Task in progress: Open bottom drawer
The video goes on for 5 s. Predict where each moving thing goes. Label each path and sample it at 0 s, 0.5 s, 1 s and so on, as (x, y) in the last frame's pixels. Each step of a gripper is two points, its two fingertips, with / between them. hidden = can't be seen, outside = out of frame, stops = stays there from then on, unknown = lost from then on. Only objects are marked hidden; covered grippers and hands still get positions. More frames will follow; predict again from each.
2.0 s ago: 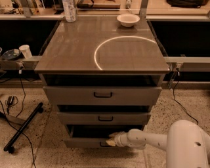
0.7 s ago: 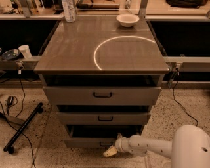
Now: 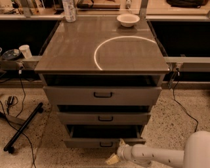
robot gripper: (106, 162)/(121, 139) (104, 157)/(119, 134) (103, 156)/(119, 133) (103, 153)/(118, 131) (102, 149)/(117, 128) (101, 147)/(116, 127) (100, 148)/(115, 127) (100, 149)/(115, 128) (99, 150)/(115, 129) (99, 152)/(115, 131) (100, 154)/(115, 133)

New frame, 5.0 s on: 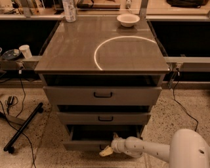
gray drawer with black handle: (105, 139) (105, 139) (105, 140) (105, 140) (105, 140) (105, 140) (105, 142) (105, 142) (105, 143) stops
robot gripper: (100, 154)/(115, 133) (102, 160)/(117, 137) (103, 164)/(117, 140) (101, 162)/(116, 138) (102, 162)/(117, 138) (103, 162)/(118, 138) (105, 167)/(119, 143) (106, 167)/(120, 146) (108, 167)/(122, 153) (109, 167)/(124, 155) (110, 167)/(126, 150)

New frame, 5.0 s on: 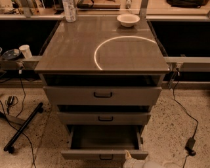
robot gripper: (110, 167)/(126, 150) (109, 167)/(125, 149) (107, 167)/(122, 146) (105, 166)/(120, 144) (105, 162)/(117, 146) (109, 157)/(112, 151) (108, 158)/(113, 151) (106, 162)/(117, 147) (104, 166)/(120, 144) (103, 166)/(120, 142) (100, 161)/(117, 137)

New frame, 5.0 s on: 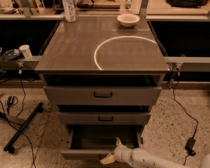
gray drawer with black handle: (105, 144) (105, 144) (105, 144) (105, 144) (105, 144) (105, 144) (105, 144) (105, 145) (105, 146) (105, 149) (105, 149)
robot gripper: (100, 161)/(117, 137) (102, 157)/(113, 141) (103, 152)/(109, 144) (102, 156)/(112, 141) (101, 160)/(115, 140) (101, 163)/(118, 139) (102, 165)/(119, 142) (103, 167)/(120, 144) (104, 167)/(120, 147) (107, 167)/(124, 151) (109, 167)/(125, 153)

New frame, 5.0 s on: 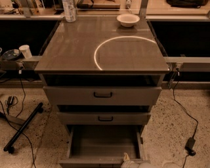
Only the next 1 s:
robot gripper: (109, 167)/(125, 153) (108, 167)/(125, 149) (109, 166)/(126, 144)

